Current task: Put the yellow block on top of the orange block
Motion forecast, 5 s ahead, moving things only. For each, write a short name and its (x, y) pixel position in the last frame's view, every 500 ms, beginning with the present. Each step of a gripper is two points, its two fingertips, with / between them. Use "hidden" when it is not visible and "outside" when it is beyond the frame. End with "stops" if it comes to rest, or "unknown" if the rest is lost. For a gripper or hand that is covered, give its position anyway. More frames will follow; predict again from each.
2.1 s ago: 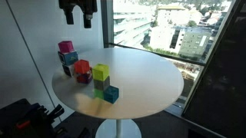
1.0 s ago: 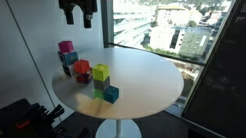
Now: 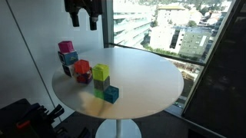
gripper: (93, 31)/(77, 28) (100, 33)/(84, 31) (103, 37)/(85, 34) (105, 39)/(85, 36) (105, 40)/(85, 36) (106, 41)/(86, 38) (108, 47)/(89, 45) (109, 54)/(92, 52) (107, 61)/(92, 57) (108, 64)/(93, 60) (108, 67)/(93, 63)

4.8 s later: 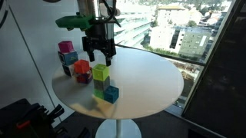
yellow block: (101, 72) (101, 72) (101, 72) (101, 72) (100, 72) (101, 71) (102, 65) (100, 59) (97, 54) (93, 50) (90, 48)
gripper: (108, 66)/(93, 62) (108, 69)/(93, 64) (108, 70)/(93, 66) (108, 72)/(93, 68) (105, 75)/(96, 72) (105, 73)/(97, 71) (107, 67)/(99, 65) (105, 60)/(97, 59) (101, 55)/(93, 54) (98, 51)/(90, 50) (94, 49)/(86, 49)

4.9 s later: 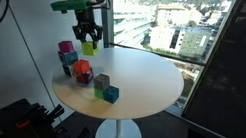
yellow block: (90, 48) (89, 48) (89, 48) (88, 48) (86, 49) (84, 51) (83, 54) (82, 55) (81, 55) (80, 56) (80, 57)
gripper: (95, 49)/(87, 49) (94, 49)/(86, 48) (94, 49)/(86, 48) (93, 50)/(85, 49) (90, 50)/(82, 49) (87, 52)/(79, 52) (87, 55)/(80, 54) (86, 56)/(79, 55) (84, 56)/(78, 55) (84, 57)/(77, 56) (84, 58)/(77, 57)

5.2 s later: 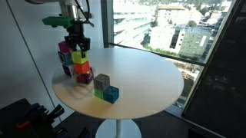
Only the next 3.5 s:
gripper: (84, 58)/(77, 57) (85, 58)/(76, 56) (87, 56)/(74, 54) (87, 51)/(75, 49) (85, 44)/(72, 41) (79, 36)/(65, 34) (74, 29)/(60, 28) (70, 20)/(55, 19)

